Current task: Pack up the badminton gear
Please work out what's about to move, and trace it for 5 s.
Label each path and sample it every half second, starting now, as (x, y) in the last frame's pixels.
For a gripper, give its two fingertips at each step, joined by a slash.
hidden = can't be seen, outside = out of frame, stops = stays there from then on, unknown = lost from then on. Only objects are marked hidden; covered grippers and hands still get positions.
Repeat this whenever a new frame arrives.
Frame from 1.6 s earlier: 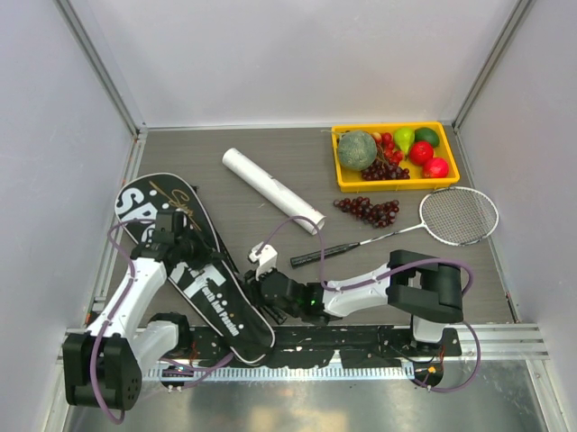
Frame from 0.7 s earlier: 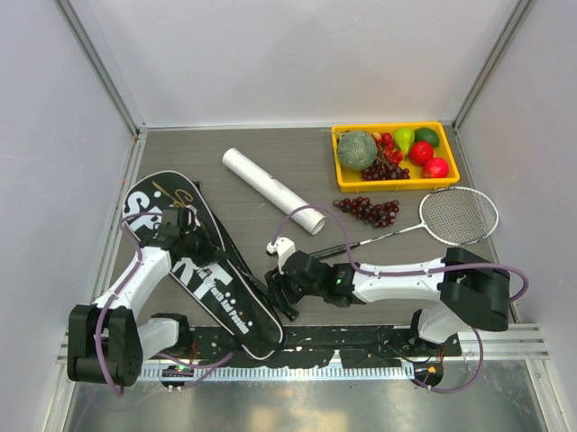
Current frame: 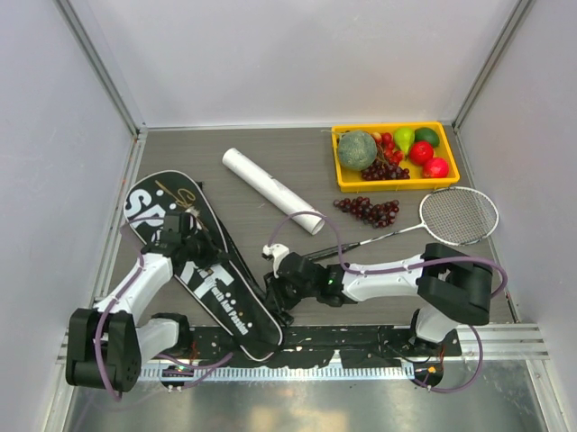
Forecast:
robot's left gripper: (230, 257)/(230, 257) (234, 250)/(234, 250) (210, 255)/(228, 246) (203, 257)/(226, 253) (216, 257)/(216, 257) (219, 255)/(219, 255) (224, 266)/(224, 266) stops
robot's right gripper: (266, 306)/(271, 301) (258, 306)/(265, 303) (249, 305)/(256, 300) (245, 305)/(252, 300) (242, 309)/(249, 304) (244, 310)/(253, 305) (235, 314)/(246, 308) (262, 308)/(274, 301) (238, 271)/(250, 267) (226, 255)/(243, 248) (230, 256)/(231, 256)

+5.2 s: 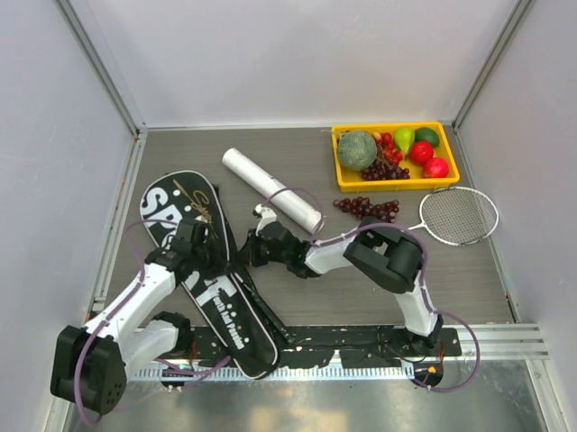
black racket bag: (206, 268) (244, 250) (238, 243) (224, 239) (220, 245) (212, 245) (210, 239) (209, 233) (216, 240) stops
white shuttlecock tube: (273, 191) (283, 189) (296, 183) (284, 188) (277, 191) (282, 187) (288, 184) (291, 182) (286, 184) stops
robot's left gripper: (232, 268)/(232, 268) (237, 260)/(237, 260) (219, 247)/(220, 247) (196, 250)/(196, 250) (205, 251)/(206, 250) (191, 260)/(206, 252) (199, 254)/(200, 253) (184, 251)/(185, 251) (212, 256)/(213, 255) stops
robot's right gripper: (237, 258)/(238, 257) (249, 244)/(250, 243) (244, 232)/(245, 231) (240, 228)/(241, 228) (216, 234)/(217, 234) (212, 236)/(213, 236) (219, 229)/(220, 229) (229, 214)/(230, 214) (213, 233)/(214, 233) (214, 239)/(223, 236) (263, 240)/(278, 243)

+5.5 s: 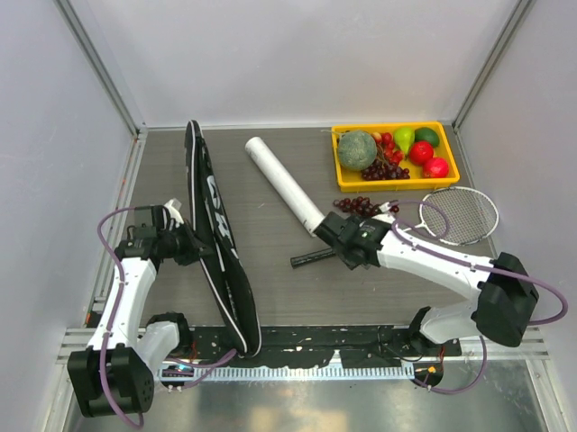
white badminton racket: (410, 229) (410, 229) (410, 229) (412, 237) (410, 242) (392, 238) (403, 230) (425, 216) (437, 202) (409, 188) (425, 189)
robot's right gripper: (335, 239)/(348, 255) (351, 240)/(360, 258) (338, 245)/(346, 261) (339, 255)/(343, 264) (351, 271)/(357, 279) (340, 276)/(348, 283) (353, 266)/(360, 274) (384, 251)/(390, 260) (404, 226)/(409, 235) (430, 201)/(430, 202) (372, 220)/(388, 227)

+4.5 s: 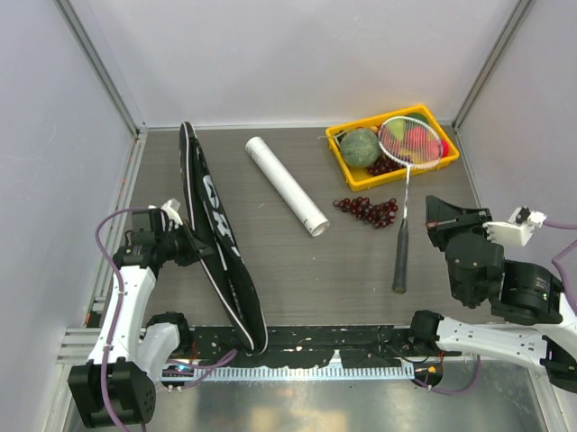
black racket bag: (218, 240) (219, 241) (219, 241) (220, 241) (220, 241) (220, 241) (217, 238) (214, 231) (209, 222) stops
white badminton racket: (408, 187) (426, 189) (426, 189) (426, 189) (439, 192) (431, 174) (374, 153) (313, 180) (277, 223) (284, 248) (286, 252)
robot's left gripper: (213, 251)/(214, 251) (213, 251)/(213, 250) (214, 251)/(214, 250) (214, 251)/(215, 250) (214, 250)/(215, 250) (214, 251)/(215, 250) (213, 249)/(214, 249) (215, 239)/(216, 239) (212, 229)/(213, 229) stops
robot's right gripper: (426, 197)/(426, 198) (374, 228)/(393, 236) (392, 249)/(414, 262) (385, 253)/(402, 261) (405, 249)/(414, 254) (420, 227)/(428, 232) (394, 214)/(402, 217) (347, 256)/(348, 257) (344, 291)/(341, 293) (346, 309)/(346, 313) (334, 294)/(335, 299)

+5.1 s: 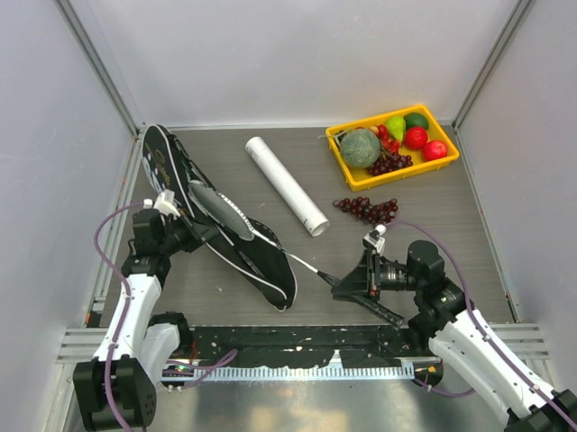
black racket bag: (211, 220) (203, 218) (225, 225) (231, 227) (231, 228) (231, 228) (235, 226) stops
white badminton racket: (284, 249) (270, 250) (278, 237) (276, 237) (267, 229) (261, 227) (260, 242) (247, 234) (248, 236) (243, 243) (243, 243)
robot's left gripper: (217, 229)/(217, 229) (215, 226)/(216, 226) (224, 230)/(224, 229) (227, 233)/(227, 233) (227, 236)/(227, 236) (227, 236)/(227, 236) (228, 237)/(228, 236) (229, 236)/(229, 235) (230, 239)/(230, 239) stops
robot's right gripper: (332, 291)/(333, 295) (313, 289)/(315, 293) (326, 290)/(326, 294) (324, 288)/(325, 292) (312, 280)/(313, 286) (300, 272)/(301, 279) (279, 273)/(282, 279) (260, 261)/(264, 267) (256, 260)/(265, 267) (268, 272)/(283, 269) (269, 292)/(283, 285)

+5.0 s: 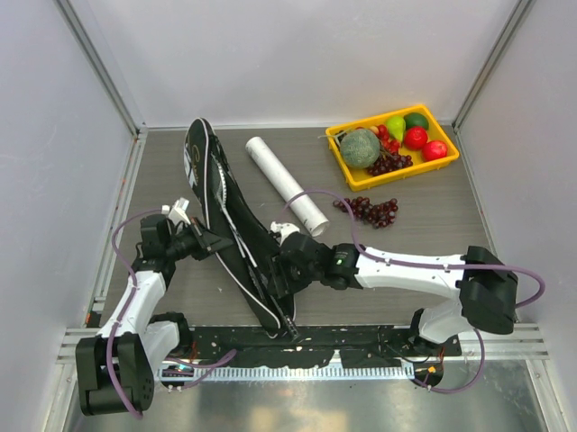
black racket bag: (236, 229) (234, 229) (233, 229) (235, 231) (237, 233) (234, 232) (229, 230) (227, 228) (233, 229) (240, 235) (237, 258)
white badminton racket: (243, 243) (240, 241) (237, 238) (235, 240) (234, 241) (233, 241) (231, 241) (231, 240) hidden hidden hidden
robot's left gripper: (231, 241)/(231, 241) (231, 242)/(231, 242) (230, 243)/(230, 242) (230, 245)/(230, 245) (230, 245)/(230, 245) (229, 246)/(230, 246) (230, 244)/(230, 244) (230, 241)/(231, 240) (217, 226)/(224, 219) (178, 198)/(190, 182) (202, 239)/(209, 227)
robot's right gripper: (269, 291)/(283, 284) (261, 278)/(266, 276) (250, 275)/(257, 273) (246, 278)/(266, 270) (258, 245)/(283, 234) (246, 270)/(266, 258) (235, 280)/(255, 268) (231, 283)/(251, 271) (252, 272)/(253, 271) (268, 267)/(269, 266) (270, 291)/(292, 271)

